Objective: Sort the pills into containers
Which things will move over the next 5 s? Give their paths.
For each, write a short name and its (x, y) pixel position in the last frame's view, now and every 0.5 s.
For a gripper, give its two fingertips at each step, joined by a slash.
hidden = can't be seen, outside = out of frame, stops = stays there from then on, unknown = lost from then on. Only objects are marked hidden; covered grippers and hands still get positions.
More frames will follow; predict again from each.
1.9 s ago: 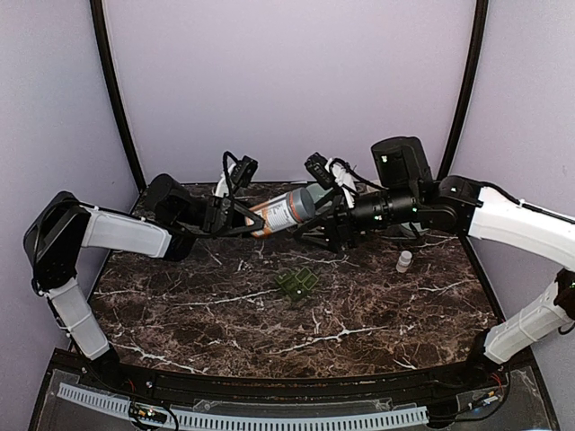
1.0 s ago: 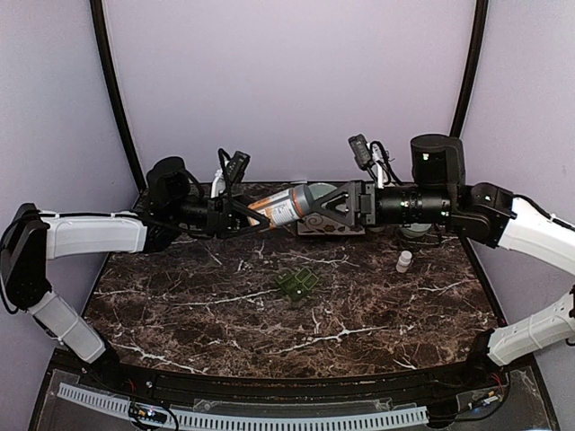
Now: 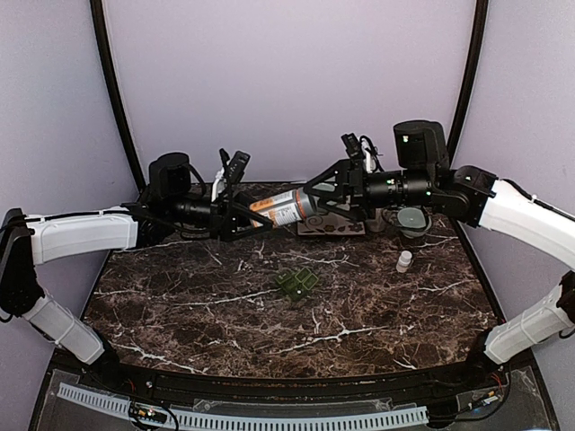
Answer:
grey bottle cap: (305, 202) (305, 205) (307, 207) (311, 213) (313, 212) (312, 204) (312, 200) (312, 201) (312, 202) (313, 203) (313, 208)
robot's right gripper: (305, 188)/(319, 203) (302, 194)/(313, 206) (303, 200)/(312, 204) (313, 218)/(321, 204) (311, 223)/(326, 199) (321, 195)/(342, 186) (324, 184)/(340, 199) (314, 182)/(328, 202) (308, 187)/(321, 206) (305, 192)/(314, 203) (310, 212)/(317, 202)

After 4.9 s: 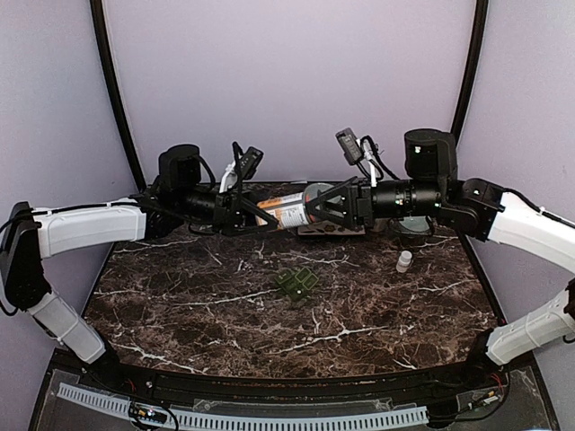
robot's right gripper: (308, 207)/(315, 201) (309, 217)/(317, 202) (308, 220)/(320, 200) (312, 198)/(329, 196) (308, 189)/(324, 206) (307, 197)/(314, 207) (313, 205)/(320, 201) (315, 215)/(323, 201) (312, 215)/(327, 195) (315, 192)/(335, 189) (329, 193)/(343, 209)

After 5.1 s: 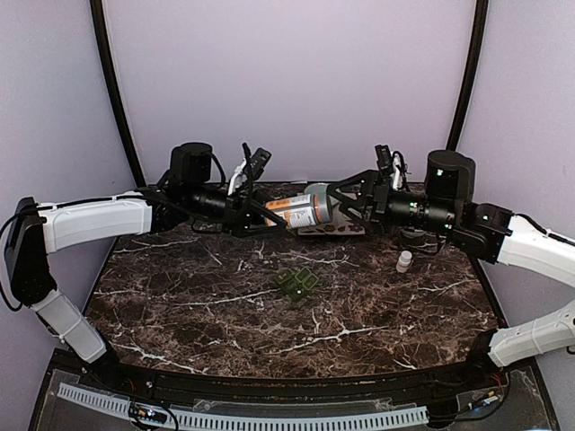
robot's right gripper: (329, 189)/(341, 207) (327, 185)/(337, 206) (319, 193)/(330, 212) (314, 198)/(322, 208) (319, 207)/(328, 203) (321, 218)/(329, 205) (321, 223)/(329, 205) (329, 218)/(342, 198) (348, 180)/(361, 188) (335, 183)/(344, 203) (327, 190)/(336, 211)

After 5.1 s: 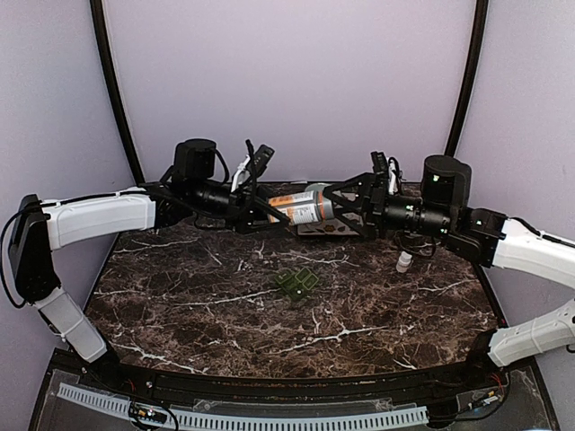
orange and white pill bottle: (298, 208) (299, 207) (299, 207) (300, 207) (299, 206) (300, 205) (302, 200) stops
grey bottle cap: (325, 205) (326, 203) (327, 204) (328, 204) (330, 203) (330, 201) (331, 197) (332, 193) (333, 195) stops
robot's left gripper: (292, 214)/(287, 223) (293, 213)/(288, 222) (295, 216)/(290, 225) (296, 213)/(287, 218) (296, 214)/(285, 218) (296, 214)/(287, 218) (297, 210)/(288, 215) (299, 204)/(291, 211) (299, 206)/(293, 214) stops
robot's right gripper: (325, 191)/(335, 212) (321, 193)/(330, 212) (321, 198)/(328, 208) (321, 208)/(328, 197) (321, 212)/(329, 193) (318, 220)/(333, 196) (332, 208)/(349, 190) (350, 189)/(364, 197) (345, 178)/(352, 200) (340, 177)/(346, 201) (333, 181)/(340, 204)

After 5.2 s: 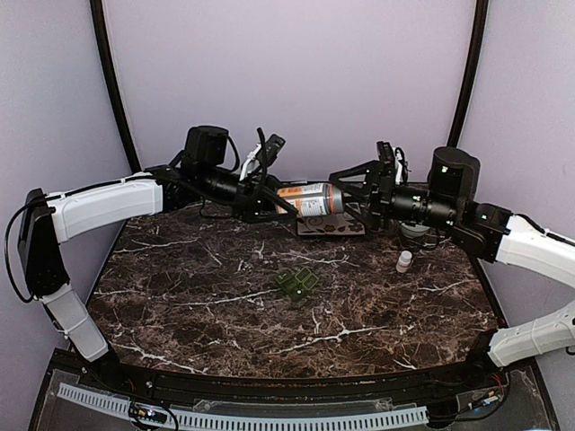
orange and white pill bottle: (306, 200) (307, 200) (308, 201) (309, 204) (308, 205) (306, 208) (299, 221) (286, 236) (275, 250) (266, 261) (264, 266)
grey bottle cap: (334, 198) (334, 198) (335, 198) (340, 201) (343, 202) (350, 198) (359, 193) (359, 204) (358, 214) (358, 219) (358, 222)
robot's left gripper: (301, 206)/(295, 215) (302, 207)/(296, 215) (302, 206)/(295, 214) (304, 210)/(296, 216) (304, 211)/(296, 217) (301, 210)/(293, 216) (292, 225)/(286, 233) (279, 242)/(278, 251) (267, 257)/(269, 266) (257, 267)/(261, 276) (255, 272)/(260, 280)
robot's right gripper: (330, 178)/(338, 202) (325, 187)/(330, 201) (324, 192)/(333, 193) (330, 202)/(338, 193) (331, 204)/(339, 193) (339, 197)/(347, 189) (348, 190)/(357, 184) (348, 202)/(358, 196) (349, 207)/(358, 202) (349, 213)/(358, 208) (349, 216)/(358, 212)

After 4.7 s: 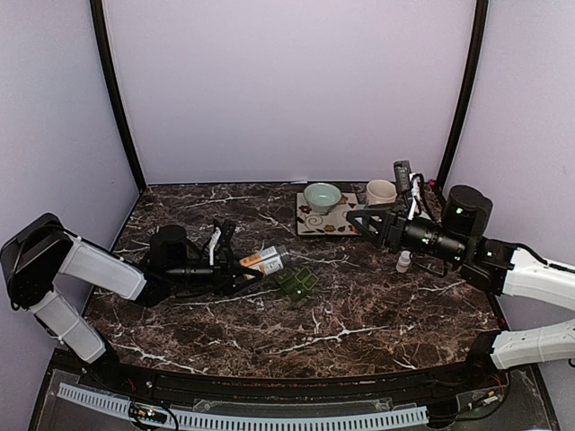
orange and white pill bottle: (265, 262) (264, 268) (266, 275) (270, 276) stops
robot's left gripper: (256, 267)/(261, 276) (255, 273)/(261, 281) (256, 279)/(263, 287) (259, 280)/(266, 288) stops

